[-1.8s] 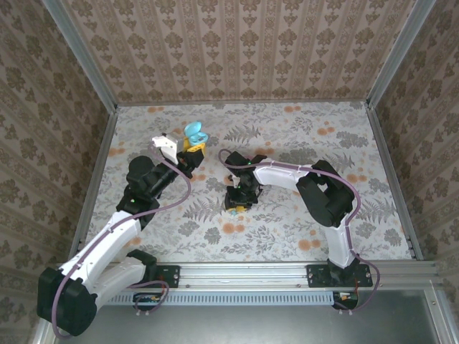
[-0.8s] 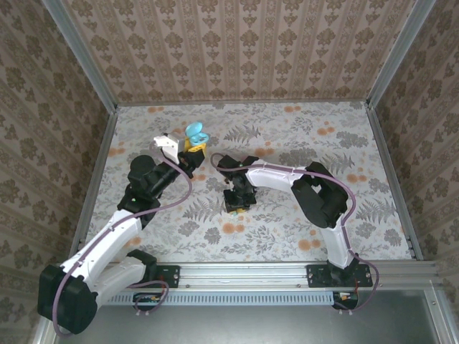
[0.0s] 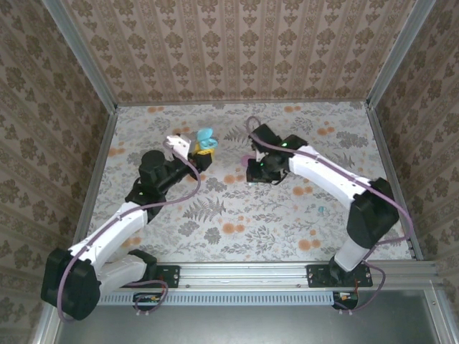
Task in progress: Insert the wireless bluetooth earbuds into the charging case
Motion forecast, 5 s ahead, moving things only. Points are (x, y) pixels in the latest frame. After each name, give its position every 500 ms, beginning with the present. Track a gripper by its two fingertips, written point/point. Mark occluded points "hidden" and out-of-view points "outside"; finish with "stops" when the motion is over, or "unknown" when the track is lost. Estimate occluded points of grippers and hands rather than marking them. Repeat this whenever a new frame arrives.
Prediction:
blue charging case: (207, 139) (229, 150) (232, 149) stops
robot's left gripper: (206, 145)/(212, 149) (227, 154)/(232, 160) (230, 153)/(235, 160) stops
robot's right gripper: (250, 180)/(255, 180) (250, 152)/(255, 152) (246, 151)/(251, 151) (243, 150)/(248, 150) (244, 149)/(248, 149) (238, 148)/(244, 148) stops

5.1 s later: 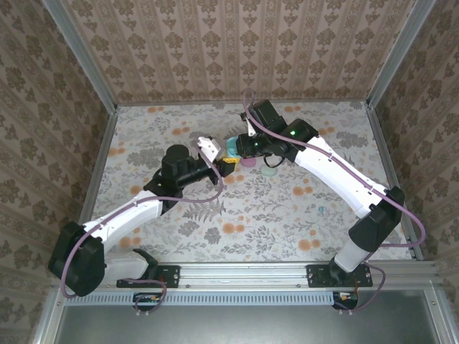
blue charging case: (235, 147) (233, 145) (233, 142) (233, 139) stops
robot's left gripper: (232, 151)/(238, 158) (232, 150)/(237, 156) (232, 149)/(237, 156) (233, 147)/(237, 153) stops
robot's right gripper: (240, 148)/(245, 147) (238, 147)/(244, 146) (236, 146)/(243, 145) (236, 144)/(244, 142) (237, 141)/(245, 140) (299, 137)/(308, 140) (324, 197)/(332, 206) (323, 198)/(331, 206) (319, 196)/(327, 202) (316, 199)/(324, 205) (310, 208)/(319, 214)

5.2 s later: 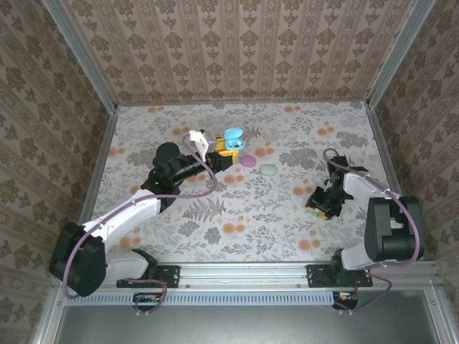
blue charging case: (234, 138) (234, 138) (234, 138) (234, 138) (235, 139) (239, 141) (244, 144) (247, 142) (250, 139) (252, 138) hidden
blue earbud: (231, 145) (231, 145) (231, 145) (231, 145) (232, 146) (237, 148) (241, 150) hidden hidden hidden hidden
robot's left gripper: (232, 144)/(237, 150) (232, 144)/(237, 151) (232, 144)/(237, 150) (232, 144)/(237, 150) (232, 144)/(237, 150) (232, 144)/(236, 150) (240, 148)/(245, 154) (247, 147)/(253, 153) (249, 141)/(255, 147) stops
robot's right gripper: (309, 209)/(318, 215) (310, 206)/(320, 211) (307, 211)/(316, 215) (307, 212)/(318, 216) (305, 214)/(314, 215) (307, 213)/(313, 214) (293, 165)/(299, 166) (262, 143)/(267, 145) (251, 140)/(257, 143) (250, 136)/(255, 139) (247, 137)/(253, 140)

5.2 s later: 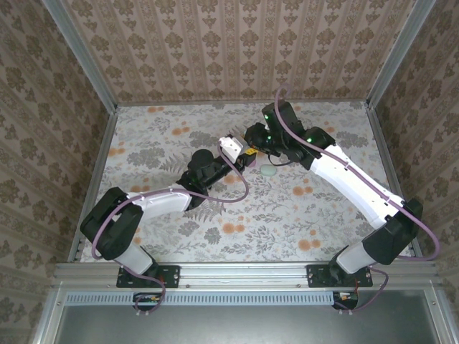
blue charging case: hidden hidden hidden (259, 141) (259, 142) (259, 143) (259, 145) (265, 189) (262, 193) stops
robot's left gripper: (250, 140)/(257, 146) (250, 140)/(257, 146) (251, 138)/(257, 145) (256, 143)/(261, 150) (252, 139)/(257, 147) (251, 138)/(256, 145) (247, 137)/(258, 152) (215, 159)/(233, 176) (188, 154)/(211, 164) (142, 155)/(169, 154) (132, 170)/(157, 167)
robot's right gripper: (247, 137)/(253, 140) (247, 137)/(256, 141) (247, 136)/(257, 139) (269, 111)/(281, 116) (255, 133)/(267, 138) (250, 134)/(256, 142) (261, 142)/(263, 146) (266, 184)/(269, 188) (262, 190)/(269, 195) (297, 164)/(317, 169) (308, 165)/(329, 163)

